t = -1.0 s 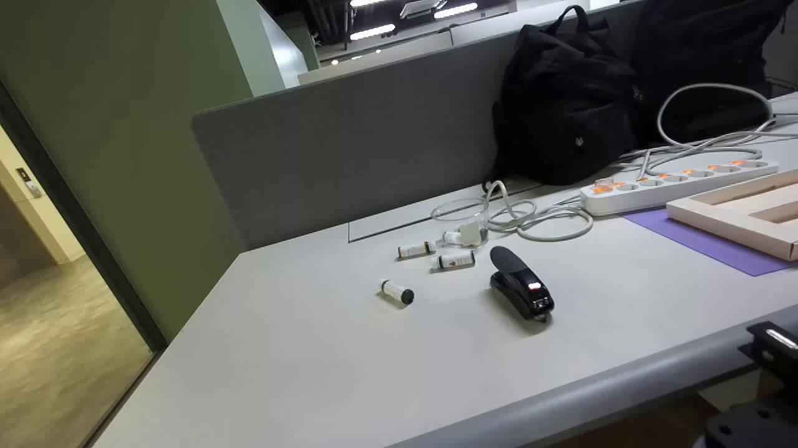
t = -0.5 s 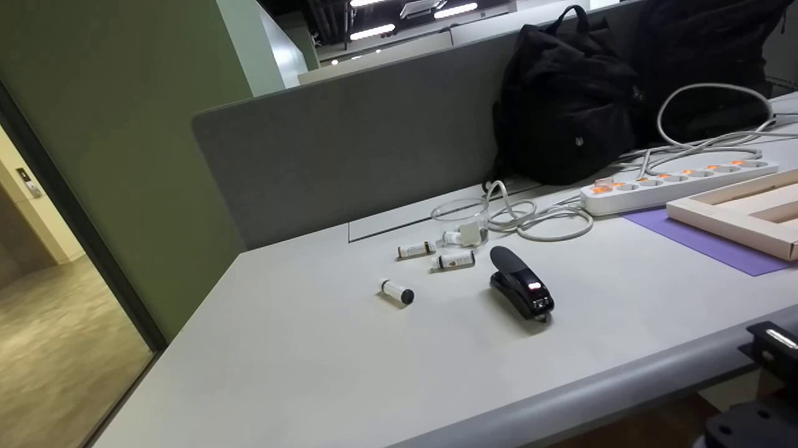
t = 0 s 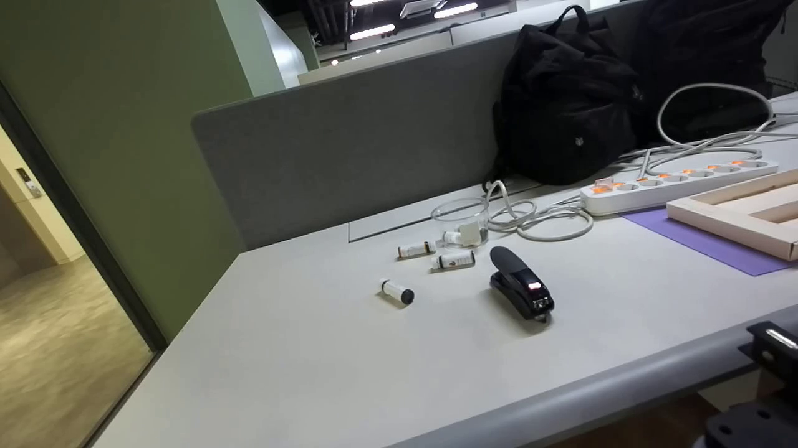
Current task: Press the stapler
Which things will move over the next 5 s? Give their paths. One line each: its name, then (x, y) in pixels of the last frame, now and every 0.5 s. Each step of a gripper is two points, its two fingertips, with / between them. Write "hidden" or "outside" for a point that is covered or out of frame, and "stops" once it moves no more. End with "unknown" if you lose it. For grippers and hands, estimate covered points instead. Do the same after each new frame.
robot gripper: outside outside (480, 58)/(517, 54) (463, 145)/(472, 143) (465, 159)/(472, 158) (471, 188)/(478, 187) (493, 228)/(500, 226) (493, 230)/(501, 229) (501, 247)/(509, 245) (507, 261)/(515, 259) (506, 266)/(514, 264)

